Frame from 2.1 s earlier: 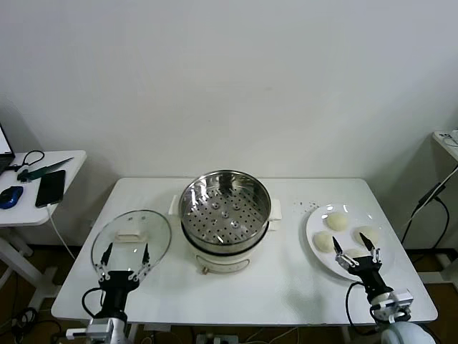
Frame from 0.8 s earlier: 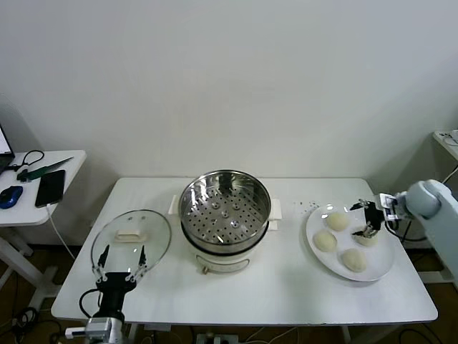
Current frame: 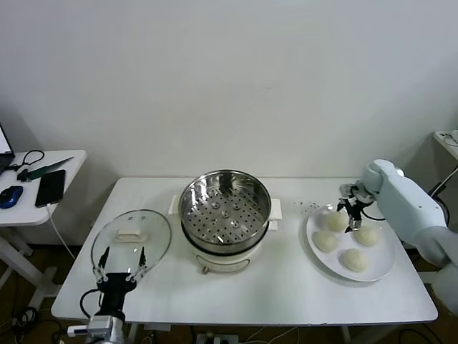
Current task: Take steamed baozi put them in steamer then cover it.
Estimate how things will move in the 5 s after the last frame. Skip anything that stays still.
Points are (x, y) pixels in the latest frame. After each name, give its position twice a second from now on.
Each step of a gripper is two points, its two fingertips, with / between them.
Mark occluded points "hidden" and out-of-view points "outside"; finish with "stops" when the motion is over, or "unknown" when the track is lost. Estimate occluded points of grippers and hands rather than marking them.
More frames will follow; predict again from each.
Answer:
white steamed baozi: (337, 221) (336, 221) (338, 214) (318, 185) (287, 175) (259, 185) (231, 195) (225, 197) stops
robot's left gripper: (109, 247)/(143, 247) (108, 250)/(142, 250) (107, 253)/(141, 253) (109, 254)/(143, 255) (111, 256)/(145, 258) (106, 261)/(140, 263) (104, 266)/(139, 268) (104, 269)/(139, 270) (110, 265)/(145, 267) (114, 263)/(149, 266) (115, 265)/(150, 267)
robot's right gripper: (339, 212)/(345, 233) (336, 213)/(343, 232) (338, 208)/(345, 225) (306, 170)/(319, 186) (250, 158)/(270, 167) (219, 180)/(241, 182) (215, 197)/(237, 198) (214, 190)/(239, 192) (240, 163)/(265, 176) (305, 181)/(316, 205) (326, 219)/(332, 243)

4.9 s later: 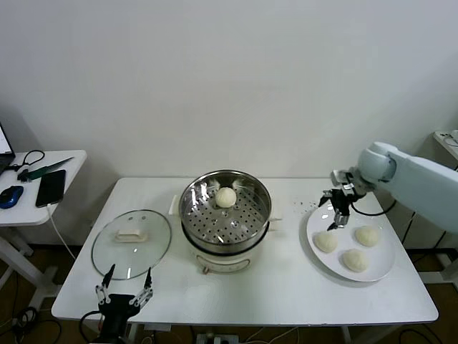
white steamed baozi: (325, 241) (325, 241) (325, 241) (325, 225) (296, 180) (247, 169) (217, 191) (206, 211) (204, 215) stops
robot's left gripper: (115, 265)/(150, 267) (114, 269)/(149, 271) (114, 270)/(149, 272) (114, 270)/(149, 273) (120, 267)/(155, 271) (124, 264)/(159, 268) (119, 263)/(154, 267) (119, 262)/(153, 266) (119, 263)/(153, 266) (116, 263)/(151, 266) (114, 263)/(149, 266)
robot's right gripper: (324, 214)/(331, 238) (328, 228)/(333, 251) (326, 234)/(330, 253) (326, 216)/(329, 234) (292, 163)/(294, 181) (240, 161)/(242, 180) (214, 189)/(216, 208) (206, 204)/(209, 224) (210, 196)/(214, 219) (263, 176)/(271, 200) (321, 209)/(330, 234)

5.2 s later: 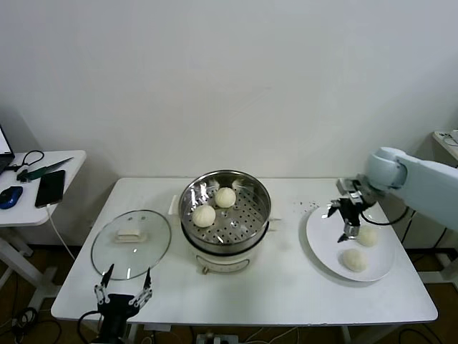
white steamed baozi: (354, 259) (354, 259) (354, 259) (348, 241) (323, 201) (263, 180) (233, 218) (230, 227) (228, 232) stops
robot's left gripper: (114, 264)/(149, 267) (112, 268)/(147, 271) (115, 272)/(149, 275) (115, 274)/(149, 277) (119, 276)/(153, 280) (118, 277)/(153, 280) (116, 279)/(150, 283) (115, 280)/(149, 283) (114, 280)/(148, 283) (111, 276)/(145, 279) (110, 273)/(145, 276)
robot's right gripper: (335, 223)/(344, 248) (353, 244)/(362, 270) (352, 249)/(360, 273) (349, 240)/(358, 259) (310, 179)/(328, 193) (246, 181)/(269, 187) (221, 220)/(245, 220) (215, 236)/(243, 234) (219, 214)/(247, 213) (269, 173)/(292, 190) (334, 196)/(345, 219)

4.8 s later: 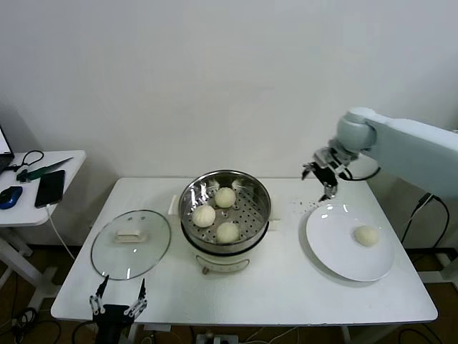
white steamed baozi: (366, 236) (366, 236) (366, 236) (366, 236) (366, 234) (351, 201) (301, 192) (257, 188) (243, 206) (244, 211) (244, 211)
robot's left gripper: (109, 275)/(144, 278) (112, 273)/(147, 276) (111, 274)/(146, 277) (113, 274)/(147, 277) (113, 276)/(147, 279) (120, 273)/(153, 276) (132, 270)/(165, 274) stops
robot's right gripper: (313, 183)/(327, 206) (357, 210)/(366, 233) (369, 222)/(376, 245) (367, 227)/(374, 250) (367, 227)/(372, 245) (349, 188)/(353, 207) (293, 162)/(296, 181) (256, 183)/(259, 203) (246, 199)/(249, 218) (246, 200)/(250, 222) (246, 192)/(250, 215)

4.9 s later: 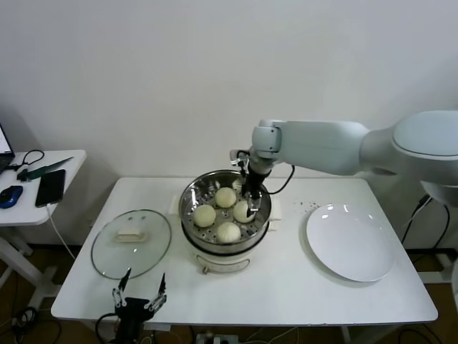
glass lid with cream handle: (131, 244) (131, 244) (131, 244) (131, 244) (131, 244) (131, 244) (131, 244) (131, 244) (131, 244) (127, 244) (110, 236)
robot's left gripper: (131, 269)/(164, 273) (127, 264)/(160, 268) (117, 258)/(152, 261) (107, 247)/(142, 253) (113, 231)/(133, 248) (126, 228)/(134, 247) (127, 220)/(131, 237) (126, 213)/(130, 230) (128, 215)/(130, 225) (128, 220)/(129, 222) (115, 213)/(115, 214)
robot's right gripper: (245, 195)/(249, 217) (248, 175)/(250, 199) (254, 154)/(244, 178) (281, 153)/(263, 171) (313, 181)/(291, 194) (333, 208)/(311, 217) (334, 218)/(311, 227) (333, 221)/(310, 230) (329, 226)/(307, 236) (329, 228)/(307, 238) (333, 228)/(311, 238)

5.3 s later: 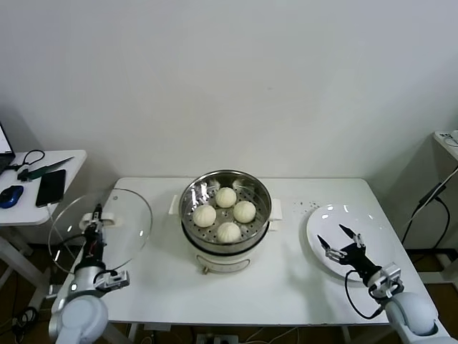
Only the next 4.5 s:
glass lid with cream handle: (100, 231) (117, 211) (175, 202) (214, 203) (222, 204) stops
robot's left gripper: (100, 205)/(101, 207) (111, 182)/(112, 184) (172, 172)/(173, 174) (214, 173)/(214, 175) (224, 176)/(225, 178) (226, 178)/(226, 180) (226, 178)/(226, 180) (222, 175)/(223, 184) (214, 171)/(219, 192) (177, 175)/(191, 196)
robot's right gripper: (339, 228)/(317, 238) (344, 226)/(321, 236) (349, 227)/(327, 237) (353, 227)/(331, 237) (354, 228)/(331, 238) (353, 228)/(331, 238) (352, 229)/(330, 239) (352, 228)/(330, 238) (353, 227)/(330, 237) (353, 222)/(330, 231)

